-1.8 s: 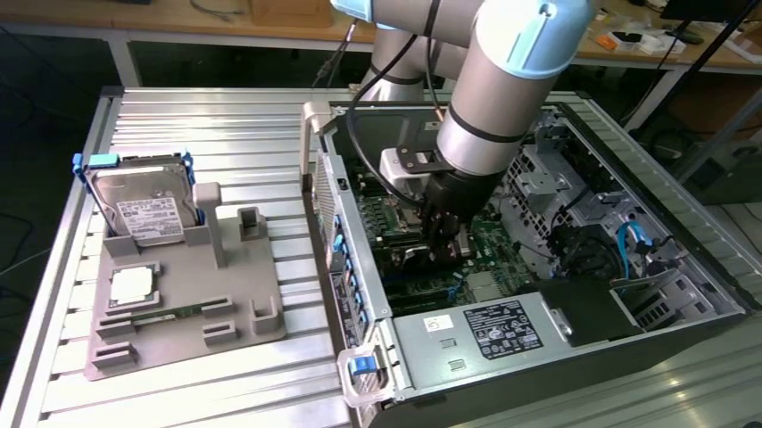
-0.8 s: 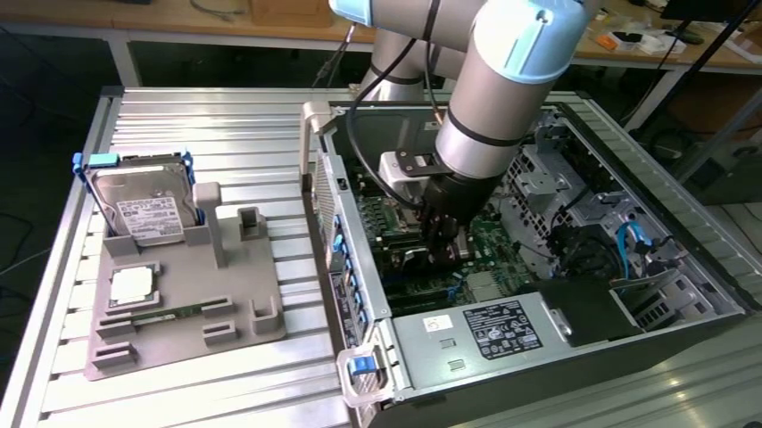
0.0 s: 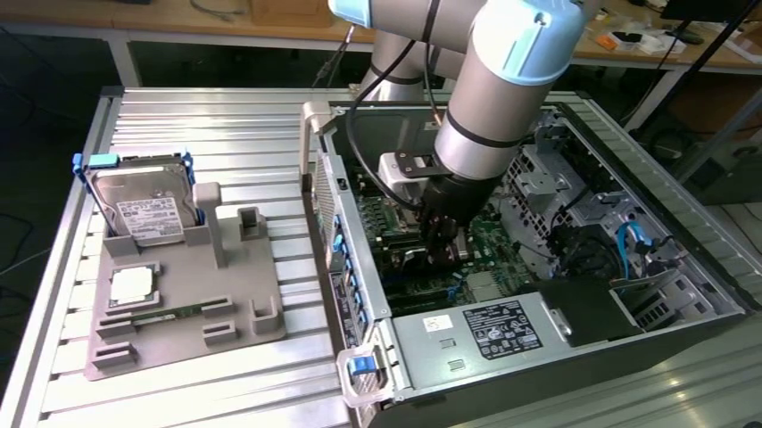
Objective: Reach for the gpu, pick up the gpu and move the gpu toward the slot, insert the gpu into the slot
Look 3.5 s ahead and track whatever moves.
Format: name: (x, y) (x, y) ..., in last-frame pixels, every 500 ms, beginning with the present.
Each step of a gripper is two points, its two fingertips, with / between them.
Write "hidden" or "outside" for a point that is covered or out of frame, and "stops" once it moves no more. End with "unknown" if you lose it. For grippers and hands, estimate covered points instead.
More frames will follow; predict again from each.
gripper: (420, 254)/(423, 264) (419, 252)/(424, 266) (421, 247)/(427, 262) (424, 241)/(430, 257) (426, 238)/(432, 253) (427, 240)/(431, 250) stops

